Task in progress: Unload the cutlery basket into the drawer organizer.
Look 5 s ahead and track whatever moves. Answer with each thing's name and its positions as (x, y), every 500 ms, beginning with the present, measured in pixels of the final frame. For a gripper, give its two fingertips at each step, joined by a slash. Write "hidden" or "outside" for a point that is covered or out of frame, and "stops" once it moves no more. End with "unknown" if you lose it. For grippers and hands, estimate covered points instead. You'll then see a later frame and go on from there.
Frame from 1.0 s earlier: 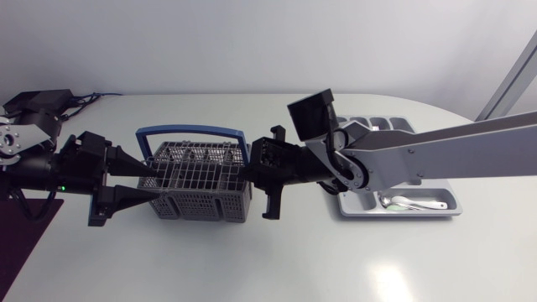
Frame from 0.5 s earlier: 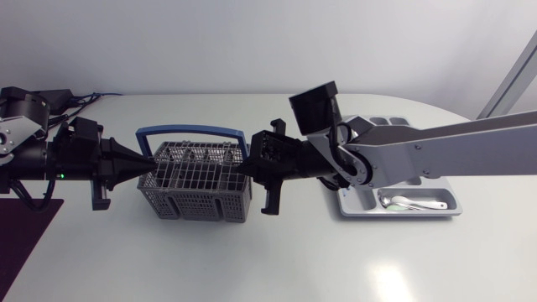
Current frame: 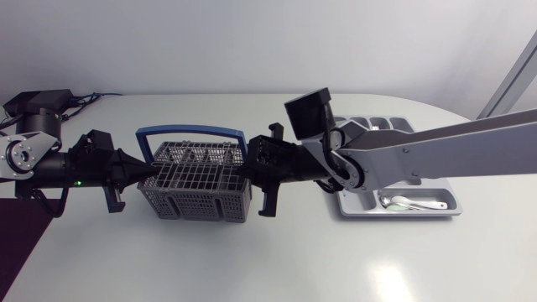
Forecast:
gray cutlery basket with blue handle: (196, 178) (196, 178) (196, 178) (210, 174) (234, 170) stops
robot's left gripper: (160, 176)/(161, 177) (135, 156)/(135, 156) (145, 179)/(145, 179) (168, 182)/(168, 182) (189, 179)/(189, 179) (190, 178)/(190, 178) (171, 174)/(172, 175) (127, 152)/(128, 153) (106, 151)/(106, 151) (80, 153)/(80, 153) (66, 165)/(66, 165)
robot's right gripper: (236, 175)/(236, 175) (236, 160)/(236, 160) (259, 156)/(259, 156) (264, 166)/(264, 166) (283, 169)/(283, 169) (284, 169)/(284, 169) (296, 173)/(299, 167) (351, 134)/(352, 133) (413, 125)/(413, 125) (483, 139)/(483, 139) (502, 157)/(502, 157)

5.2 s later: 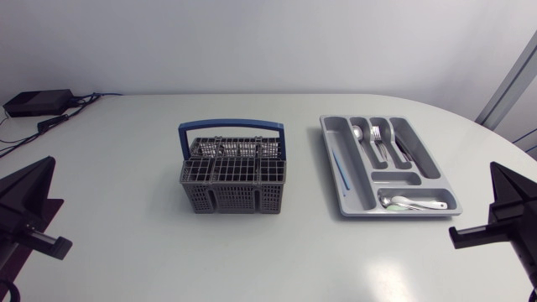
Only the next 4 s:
robot's left gripper: (61, 163)/(61, 163) (59, 164)/(59, 164) (68, 166)/(68, 166) (86, 174)/(86, 174) (94, 181)/(94, 181) (104, 188)/(104, 188) (109, 194)/(109, 194) (102, 192)/(102, 192) (93, 188)/(93, 188)
robot's right gripper: (489, 166)/(489, 166) (480, 171)/(480, 171) (468, 180)/(468, 180) (464, 184)/(464, 184) (452, 188)/(452, 188) (452, 190)/(452, 190) (450, 191)/(450, 191) (453, 189)/(453, 189) (449, 186)/(449, 186)

